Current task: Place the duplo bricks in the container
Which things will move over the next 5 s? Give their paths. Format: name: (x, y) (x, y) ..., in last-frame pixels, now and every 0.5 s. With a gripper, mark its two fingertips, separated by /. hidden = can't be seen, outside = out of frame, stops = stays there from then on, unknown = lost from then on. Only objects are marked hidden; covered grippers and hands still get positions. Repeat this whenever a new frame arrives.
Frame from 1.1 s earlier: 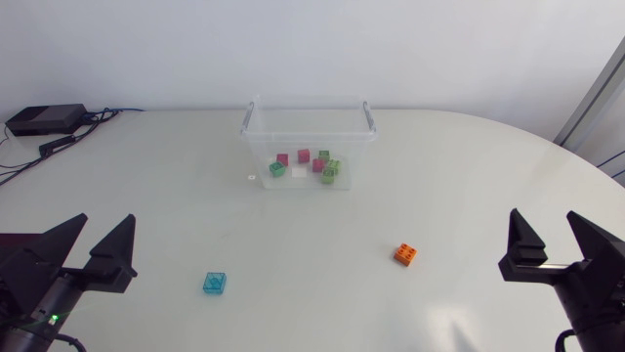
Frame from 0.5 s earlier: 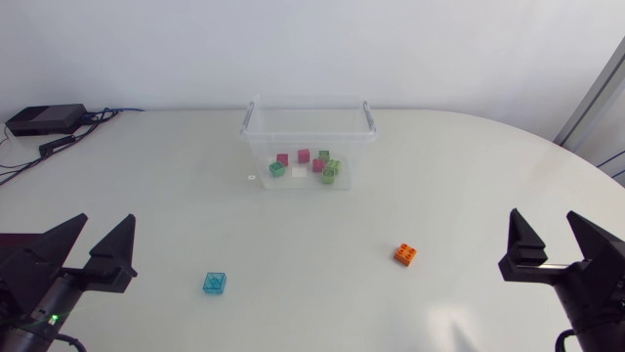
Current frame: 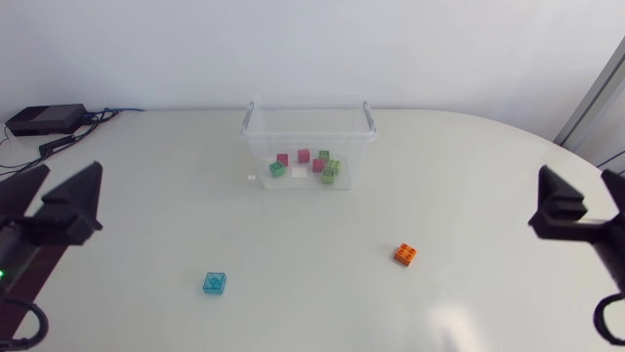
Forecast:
translucent blue duplo brick: (215, 283) (215, 283) (215, 283) (215, 283) (215, 283) (215, 283) (215, 283) (215, 283) (215, 280) (207, 211) (227, 148)
orange duplo brick: (405, 254) (405, 254) (405, 254) (405, 254) (405, 254) (405, 254) (405, 254) (405, 254) (405, 251) (423, 185) (405, 131)
robot's left gripper: (55, 172)/(111, 171) (67, 94)/(117, 87) (137, 147)/(166, 149) (170, 199)/(188, 219) (182, 255)/(182, 288) (199, 267)/(190, 305) (213, 271)/(203, 308) (222, 269)/(213, 305) (225, 274)/(220, 292) (212, 216)/(209, 228) (235, 120)/(237, 130)
robot's right gripper: (531, 174)/(596, 178) (559, 118)/(623, 123) (523, 173)/(570, 179) (494, 206)/(529, 204) (470, 244)/(497, 230) (443, 282)/(459, 253) (411, 273)/(428, 240) (401, 271)/(418, 241) (401, 262)/(409, 249) (420, 197)/(427, 187) (404, 119)/(414, 111)

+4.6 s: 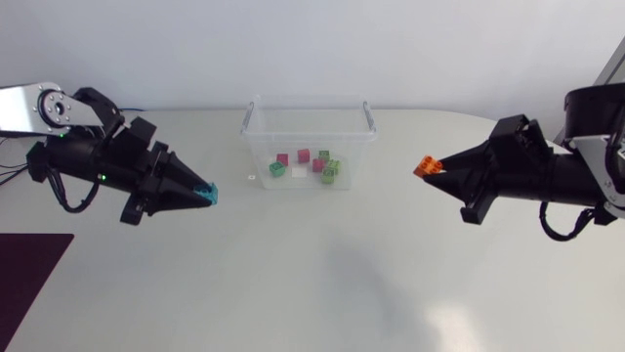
translucent blue duplo brick: (205, 194) (232, 136) (259, 79) (279, 111) (296, 160) (312, 177) stops
orange duplo brick: (428, 168) (399, 121) (370, 74) (348, 103) (331, 152) (340, 159) stops
robot's left gripper: (214, 195)/(212, 207) (238, 105)/(242, 114) (261, 85)/(268, 92) (282, 96)/(289, 101) (283, 103)/(299, 113) (243, 45)/(274, 59) (175, 99)/(213, 110) (128, 114)/(177, 129) (82, 137)/(140, 152) (56, 170)/(121, 181) (69, 201)/(128, 207)
robot's right gripper: (421, 181)/(429, 170) (399, 106)/(410, 97) (363, 88)/(374, 81) (341, 95)/(350, 90) (325, 110)/(347, 99) (359, 72)/(396, 56) (426, 115)/(468, 103) (458, 138)/(510, 126) (488, 150)/(547, 138) (504, 176)/(569, 167) (498, 204)/(558, 201)

